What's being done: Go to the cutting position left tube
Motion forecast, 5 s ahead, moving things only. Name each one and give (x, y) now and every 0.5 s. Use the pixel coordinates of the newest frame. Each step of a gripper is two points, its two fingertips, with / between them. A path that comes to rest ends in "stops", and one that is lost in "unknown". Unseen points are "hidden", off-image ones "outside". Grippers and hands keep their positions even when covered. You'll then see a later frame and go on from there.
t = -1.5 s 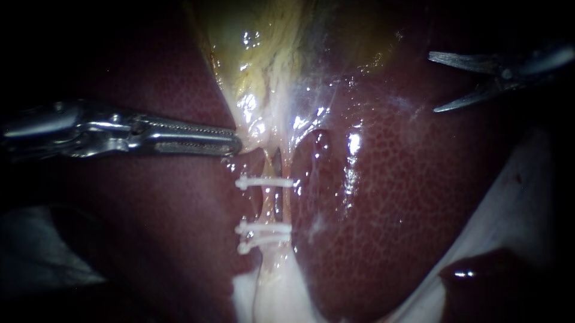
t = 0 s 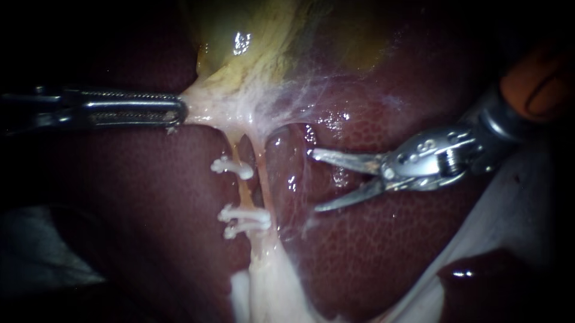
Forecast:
yellowish tube with white clips: (245, 194) (245, 194) (245, 194) (245, 194) (245, 194) (245, 194) (245, 194) (244, 194) (242, 193) (236, 195) (231, 199)
right gripper: (311, 153)/(315, 209) (296, 162)/(300, 214) (281, 171)/(284, 219) (270, 177)/(273, 223) (263, 180)/(267, 225) (256, 184)/(261, 228) (245, 185)/(250, 229) (227, 183)/(232, 226) (207, 181)/(212, 223) (188, 184)/(192, 226) (179, 192)/(184, 234)

